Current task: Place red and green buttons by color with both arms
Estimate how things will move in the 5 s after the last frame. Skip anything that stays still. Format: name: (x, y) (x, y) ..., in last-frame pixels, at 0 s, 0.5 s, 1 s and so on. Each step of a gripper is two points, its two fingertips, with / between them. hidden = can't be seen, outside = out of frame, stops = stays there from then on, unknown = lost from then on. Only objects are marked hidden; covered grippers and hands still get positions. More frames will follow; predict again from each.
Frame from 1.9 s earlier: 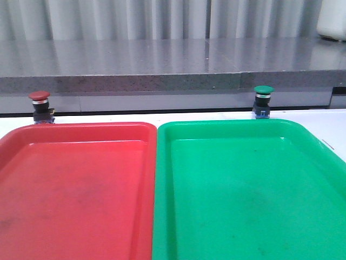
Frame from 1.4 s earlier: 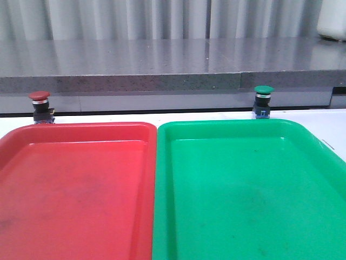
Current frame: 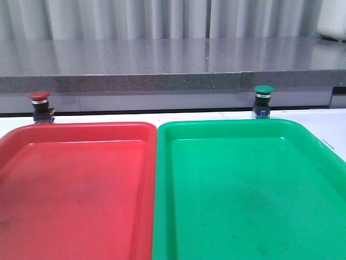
red push button: (42, 108) (42, 108) (42, 108) (35, 93) (18, 45) (29, 88) (40, 131) (49, 165) stops
robot's left gripper: outside outside/(31, 84) (22, 97)/(45, 95) (21, 80)/(38, 78) outside outside/(16, 60) (35, 134)/(56, 136) (35, 140)/(66, 144) outside/(8, 54) outside outside

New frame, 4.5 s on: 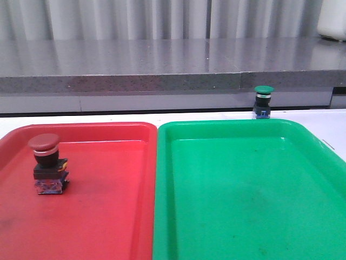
green push button: (262, 103) (262, 103) (262, 103) (262, 101) (263, 97) (263, 93) (272, 66) (286, 43) (299, 133) (281, 153) (279, 158)
robot's right gripper: outside outside outside (305, 38)/(343, 36) (251, 94)/(279, 95) (249, 95)/(266, 97) (258, 48)/(275, 48) (267, 27)/(289, 25) (269, 126)/(292, 121) (254, 145)/(276, 140) (253, 153)/(274, 148)

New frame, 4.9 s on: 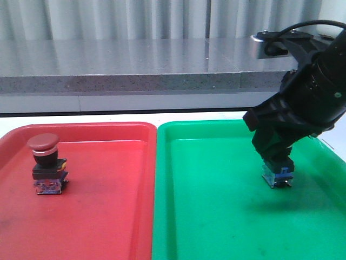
robot's right gripper: (253, 152)/(274, 147) (247, 149)/(284, 141) (287, 67)/(332, 62) outside outside outside stops

